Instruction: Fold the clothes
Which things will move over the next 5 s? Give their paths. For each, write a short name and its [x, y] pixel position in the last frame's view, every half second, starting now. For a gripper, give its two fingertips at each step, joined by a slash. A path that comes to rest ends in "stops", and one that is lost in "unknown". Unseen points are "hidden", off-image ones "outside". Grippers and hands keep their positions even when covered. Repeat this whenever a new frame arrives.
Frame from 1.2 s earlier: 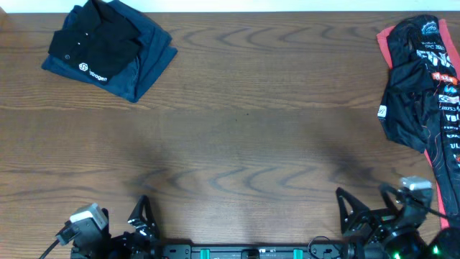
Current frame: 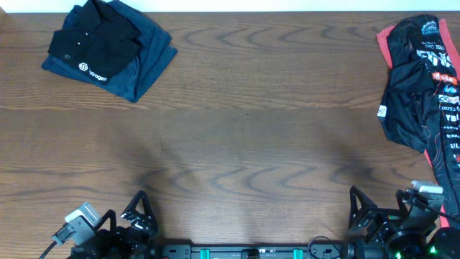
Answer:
robot's left gripper: [115, 201]/[147, 187] [115, 201]/[147, 187] [115, 201]/[147, 187] [115, 201]/[147, 187] [115, 201]/[147, 187] [115, 201]/[147, 187] [113, 196]/[147, 183] [141, 146]/[176, 149] [136, 143]/[171, 143] [128, 142]/[163, 140] [127, 143]/[163, 141]
robot's right gripper: [354, 186]/[396, 189] [360, 173]/[403, 177] [339, 148]/[377, 146] [339, 141]/[377, 139] [339, 144]/[377, 144] stops

